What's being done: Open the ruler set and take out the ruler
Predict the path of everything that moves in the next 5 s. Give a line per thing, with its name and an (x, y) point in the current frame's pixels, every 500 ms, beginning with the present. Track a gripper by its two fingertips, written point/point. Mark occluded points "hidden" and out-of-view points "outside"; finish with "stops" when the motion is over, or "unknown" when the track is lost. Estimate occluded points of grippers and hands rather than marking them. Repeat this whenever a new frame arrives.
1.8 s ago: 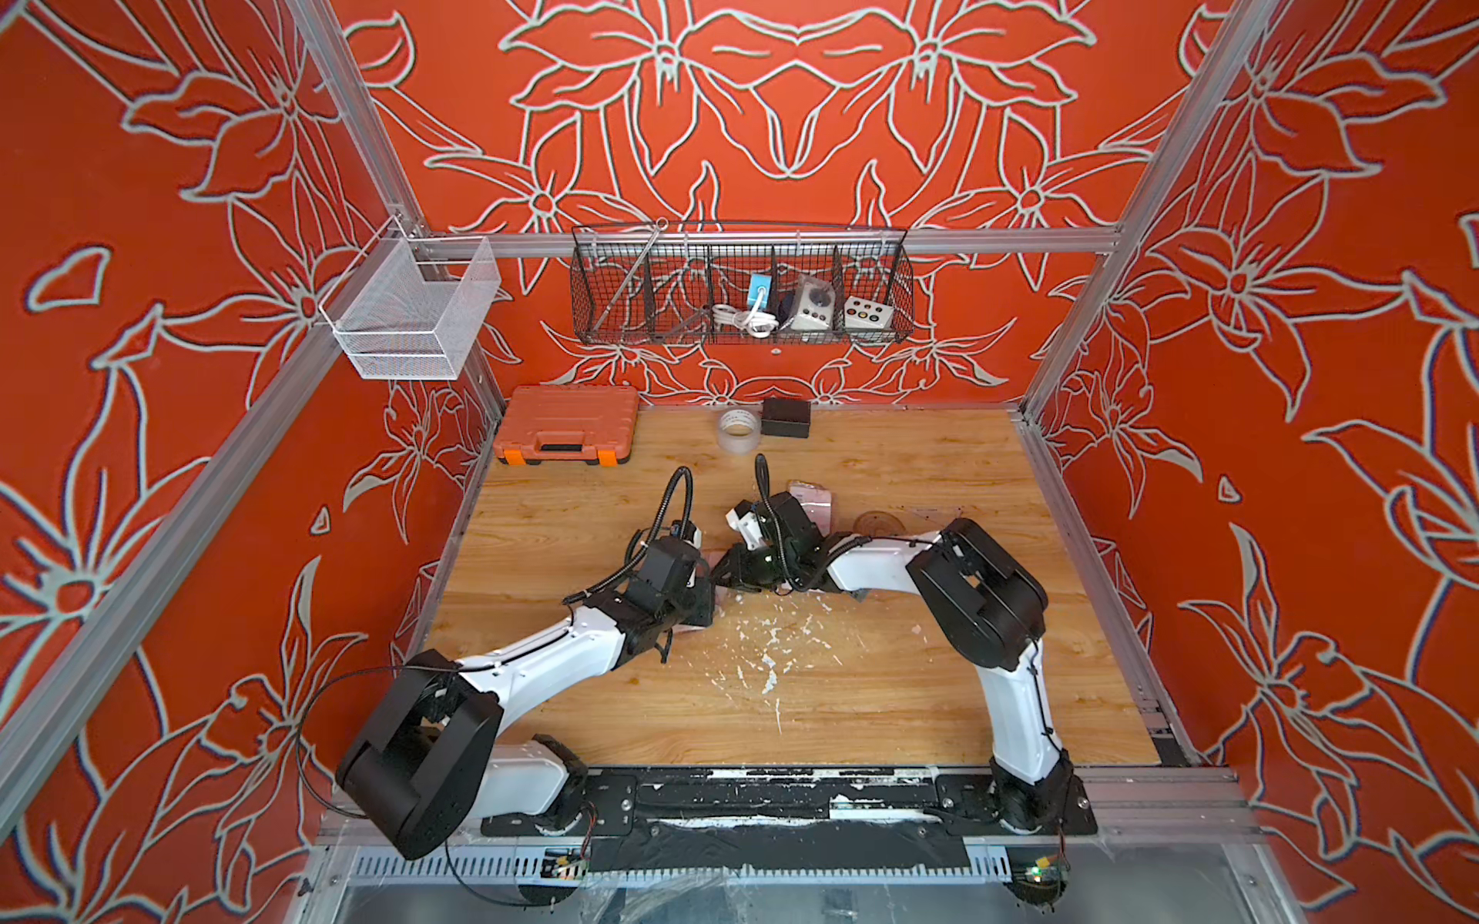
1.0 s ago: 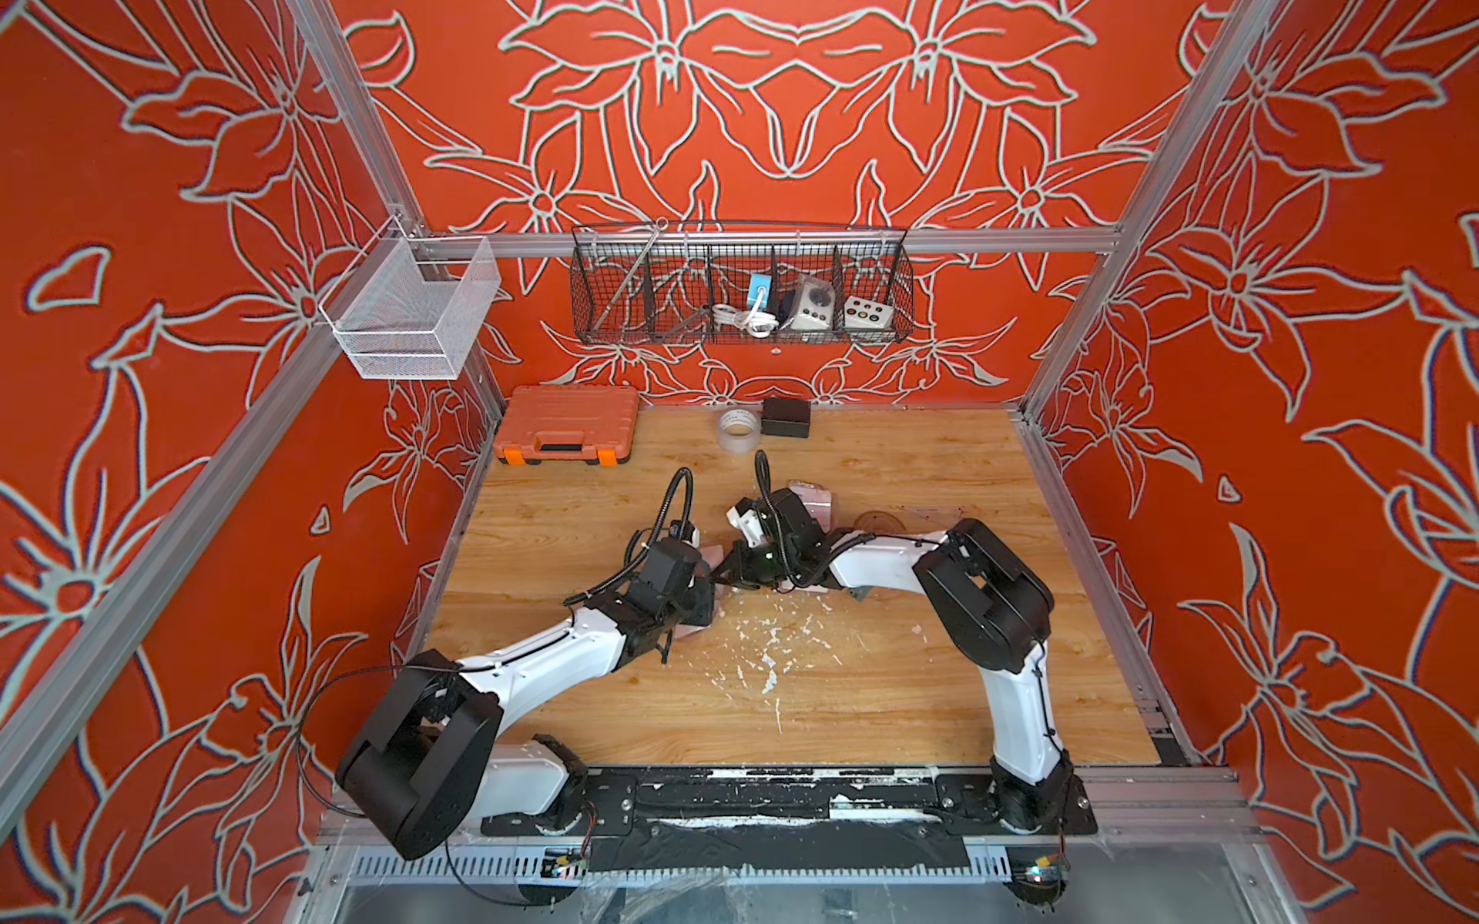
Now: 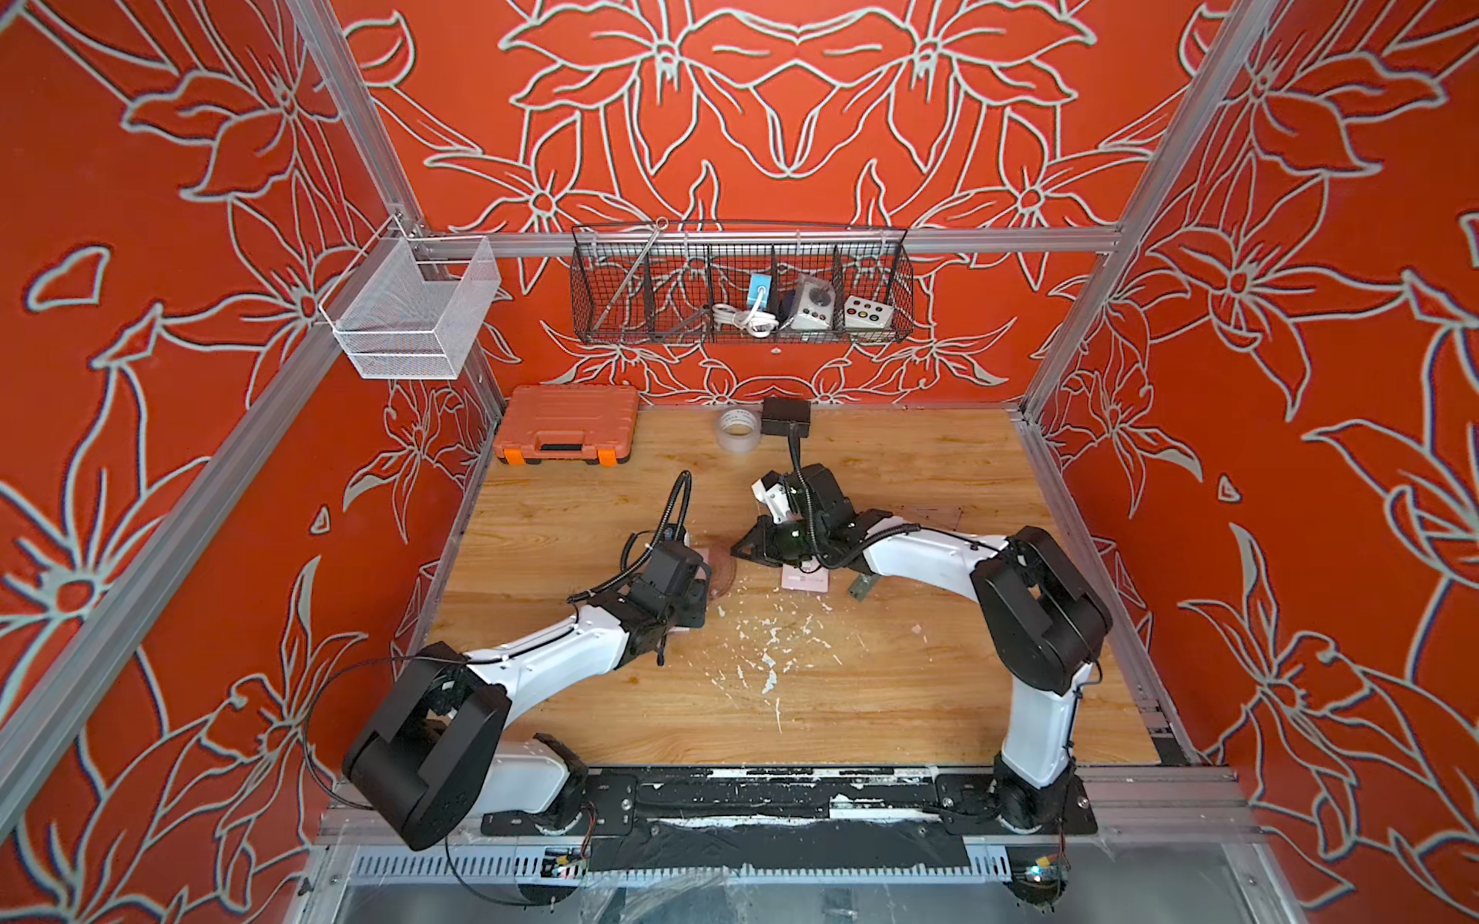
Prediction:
translucent protractor: (719, 571) (724, 565) (744, 540) (742, 538) (746, 543) (746, 543) hidden hidden hidden hidden hidden
robot's left gripper: (686, 591)/(687, 591) (687, 590)/(688, 590) (682, 592)/(683, 592) (681, 590)/(682, 590) (681, 591)/(682, 591) (687, 591)/(688, 591) (686, 589)/(687, 589) (690, 587)/(691, 587) (688, 605)/(689, 605) (665, 592)/(696, 591) (653, 611)/(686, 606)
robot's right gripper: (732, 553)/(732, 553) (735, 551)/(735, 551) (756, 515)/(756, 515) (757, 523)/(757, 523) (764, 511)/(773, 516) (707, 569)/(713, 570) (703, 583)/(710, 584) (702, 594)/(709, 595) (694, 591)/(701, 593) (700, 596)/(705, 597) (710, 589)/(723, 589)

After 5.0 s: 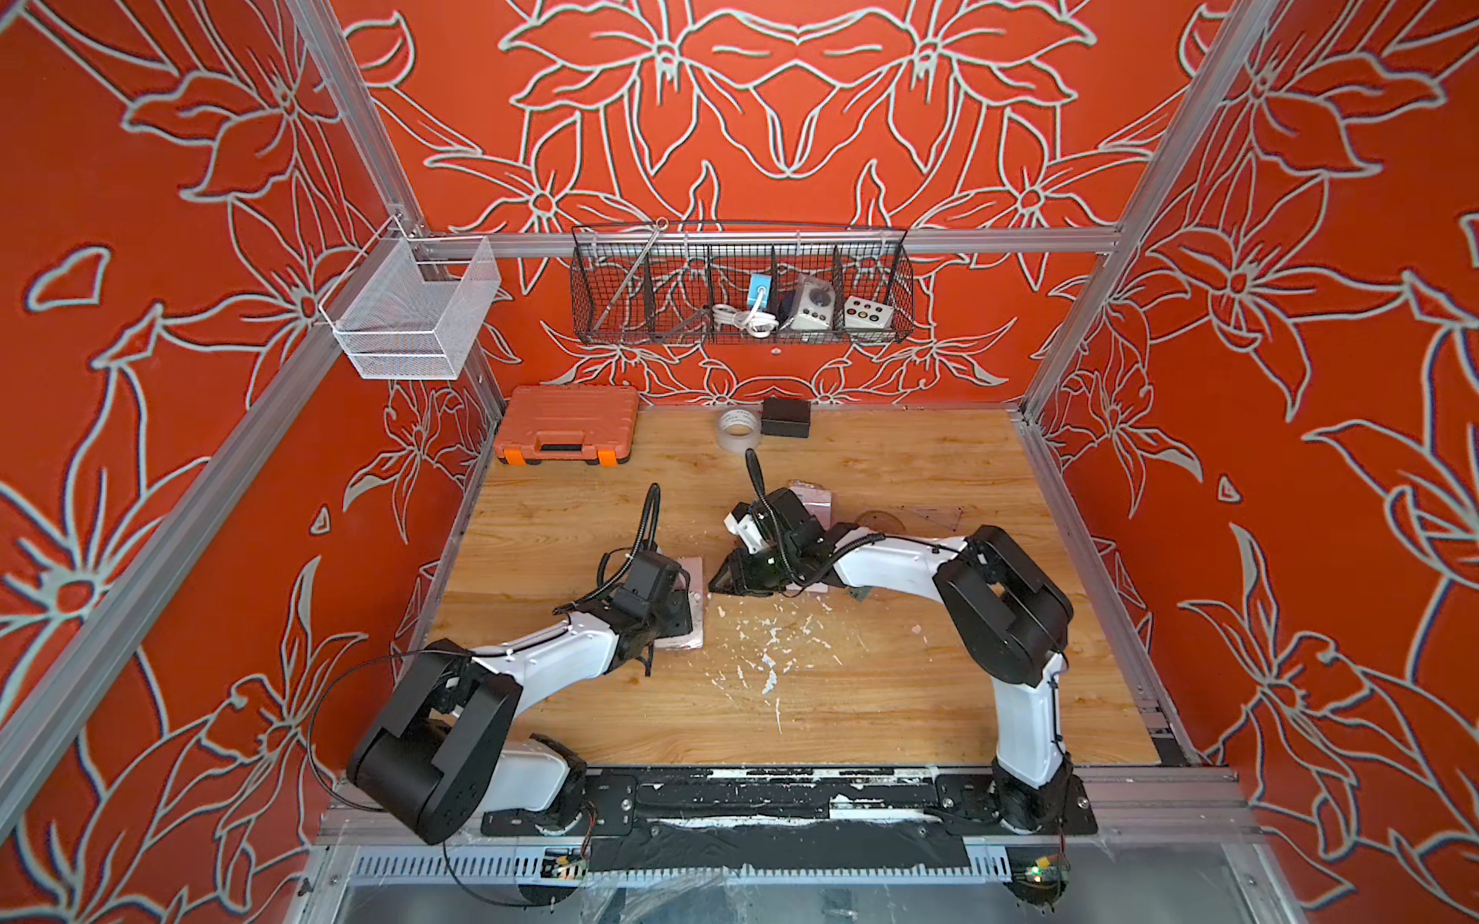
robot's left gripper: (653, 611)/(686, 606) (654, 609)/(688, 605) (648, 595)/(701, 587) (680, 583)/(716, 581) (685, 594)/(709, 596) (692, 592)/(702, 593) (698, 596)/(698, 596) (676, 605)/(677, 605) (689, 596)/(689, 596) stops

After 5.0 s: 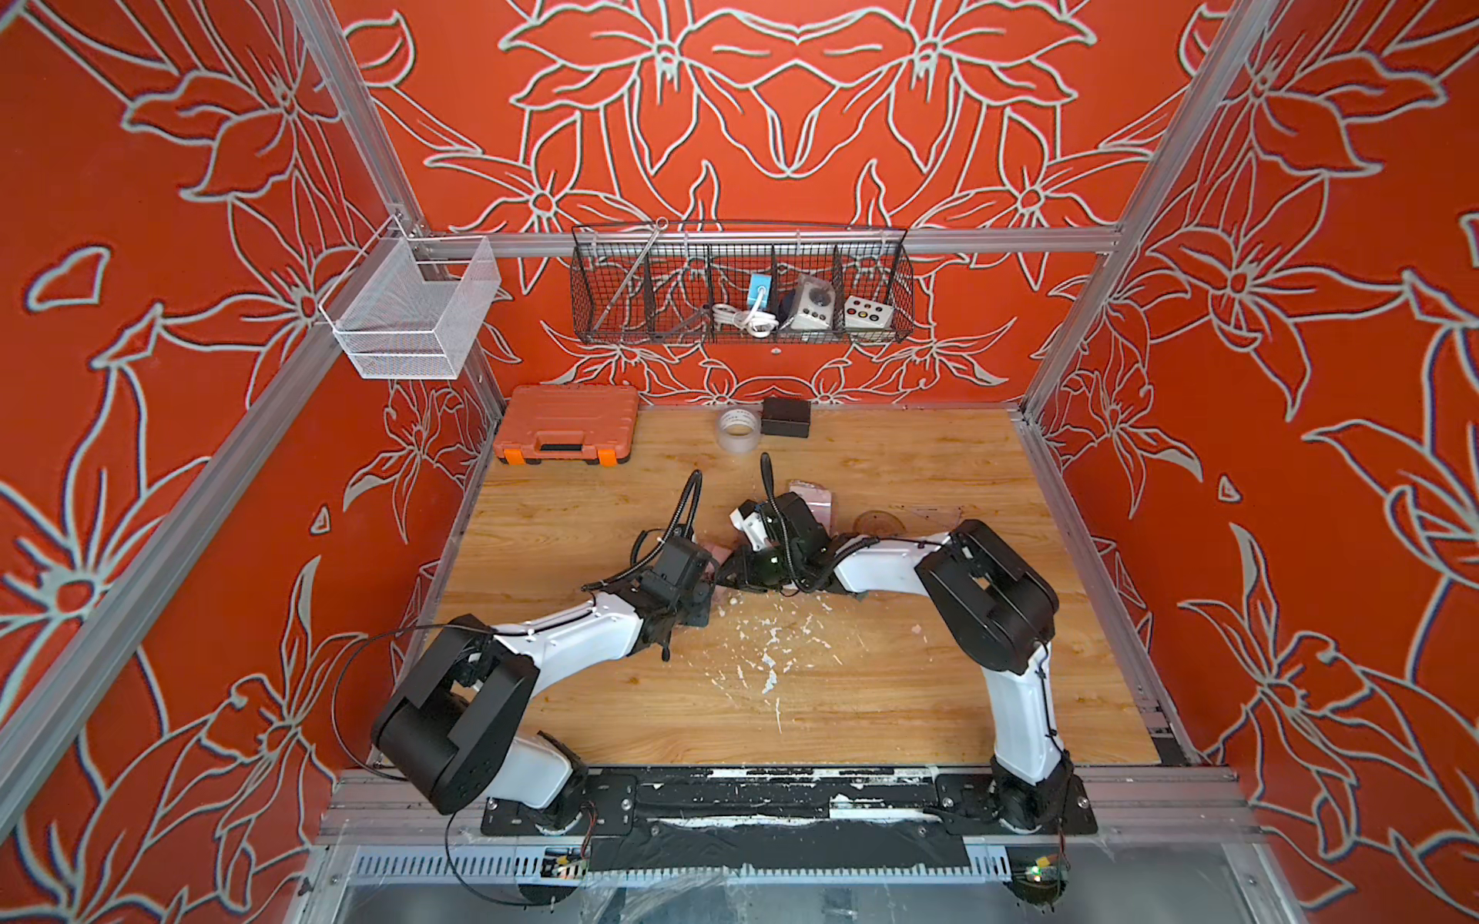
pink ruler set pouch: (698, 584) (697, 583) (696, 582) (693, 582) (681, 579) (668, 576) (669, 575) (679, 577) (684, 579) stops
robot's right gripper: (711, 580)/(718, 581) (708, 585)/(710, 585) (716, 574)/(716, 574) (734, 560)/(734, 560) (744, 511)/(744, 511) (723, 527)/(723, 527) (716, 539)/(723, 542) (738, 515)/(746, 517) (693, 568)/(698, 568) stops

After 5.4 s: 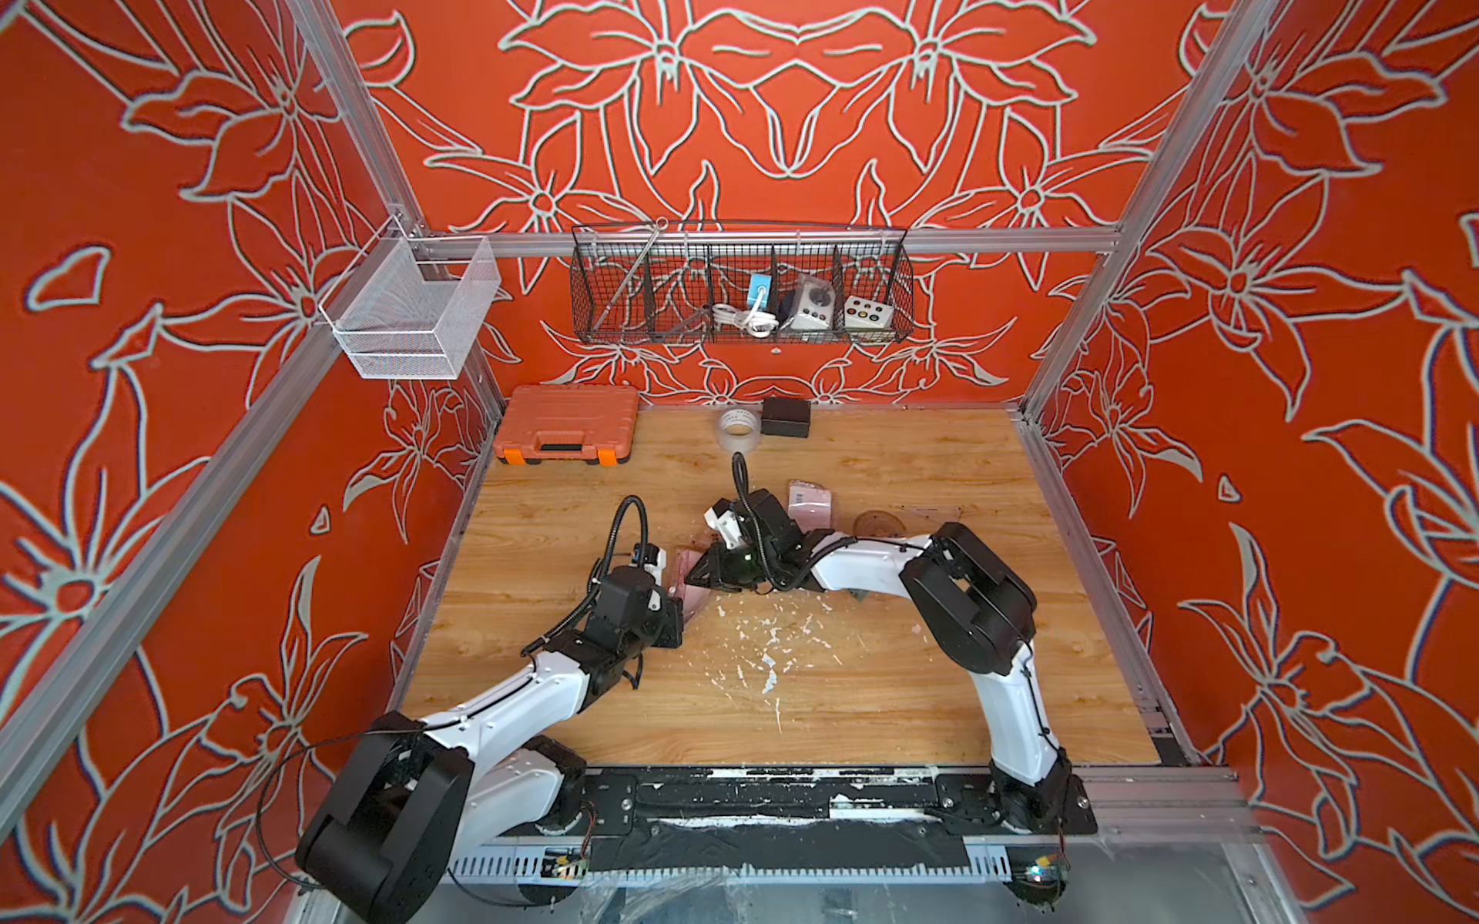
pink ruler set pouch: (679, 591) (679, 591) (676, 595) (673, 603) (667, 614) (660, 617) (660, 616) (665, 613) (672, 607) (679, 601) (690, 571)
robot's left gripper: (679, 605)/(680, 605) (677, 604)/(678, 604) (677, 605)/(678, 605) (682, 611)/(683, 611) (695, 602)/(695, 602) (621, 607)/(643, 595) (632, 635)/(653, 617) (642, 625)/(664, 607) (646, 611)/(666, 596) (629, 594)/(655, 575) (663, 556)/(678, 552)
robot's right gripper: (687, 578)/(694, 579) (683, 576)/(687, 577) (673, 583)/(680, 583) (667, 594)/(674, 595) (669, 595)/(669, 595) (680, 598)/(680, 598) (671, 604)/(675, 604) (659, 612)/(666, 613) (649, 606)/(653, 607) (674, 597)/(674, 598) (692, 551)/(693, 551)

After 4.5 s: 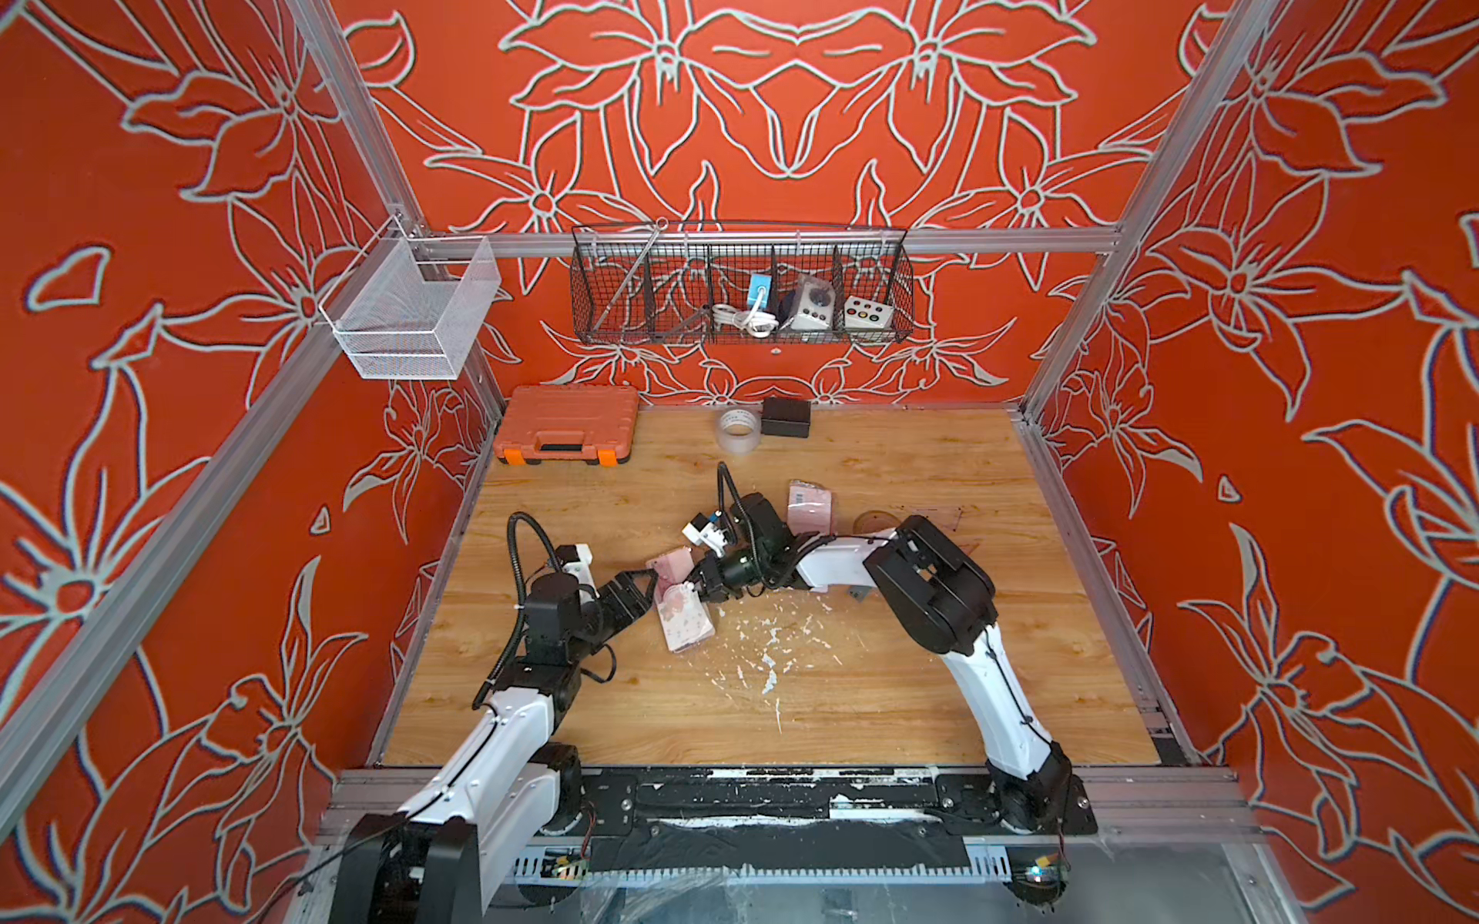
pink ruler set pouch: (679, 601) (690, 571) (699, 547) stops
robot's left gripper: (629, 594)/(655, 575) (663, 556)/(678, 552) (685, 554)/(686, 555) (683, 552)/(687, 553) (685, 552)/(688, 552) (686, 549)/(688, 549) (688, 547)/(689, 547) (678, 548)/(679, 548) (676, 550)/(691, 550) (688, 539)/(692, 540) (685, 529)/(685, 529)
robot's right gripper: (674, 597)/(674, 598) (692, 551)/(693, 551) (695, 547)/(695, 546) stops

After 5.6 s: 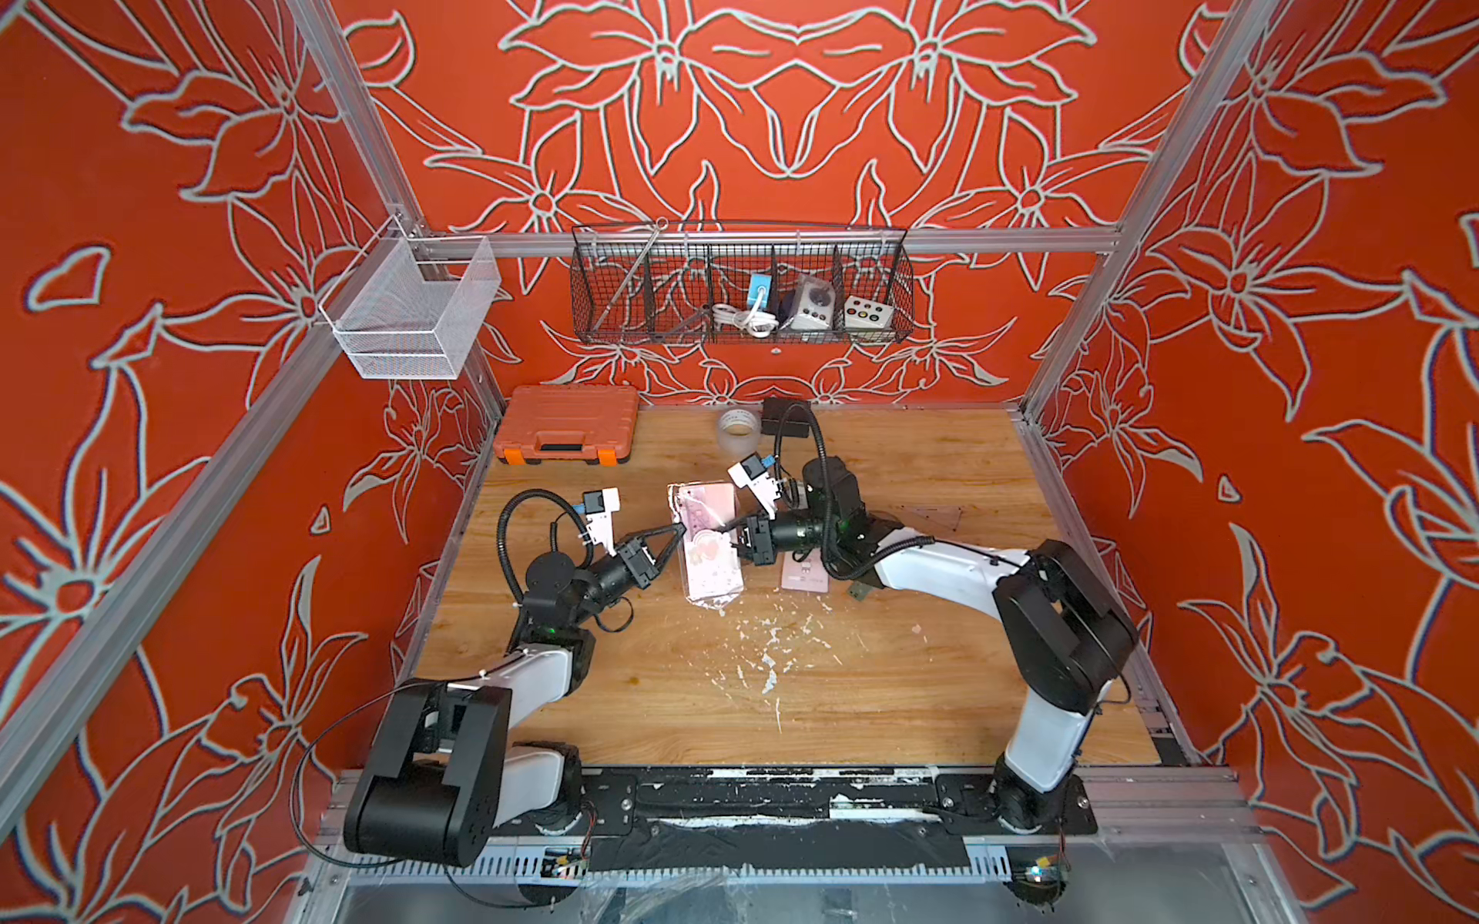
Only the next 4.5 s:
pink ruler set pouch: (707, 543) (710, 539) (714, 535) (716, 531) (716, 529) (717, 527) (706, 521) (685, 526) (649, 534) (624, 538)
translucent straight ruler: hidden hidden hidden hidden hidden hidden (735, 498) (750, 491) (758, 500) (723, 576)
robot's left gripper: (682, 527)/(682, 527) (676, 523)/(677, 523) (694, 527)/(697, 526) (680, 519)/(686, 518) (697, 522)/(698, 522) (700, 519)/(700, 519) (684, 518)/(684, 518) (663, 524)/(664, 523) (632, 534)/(633, 533) (600, 531)/(604, 527)
robot's right gripper: (706, 541)/(706, 541) (715, 532)/(715, 532) (713, 530)/(714, 530) (716, 532)/(717, 532) (716, 531)/(717, 530) (716, 530)/(717, 530) (737, 511)/(738, 510) (761, 491)/(762, 491) (764, 512)/(764, 512) (722, 576)/(723, 576)

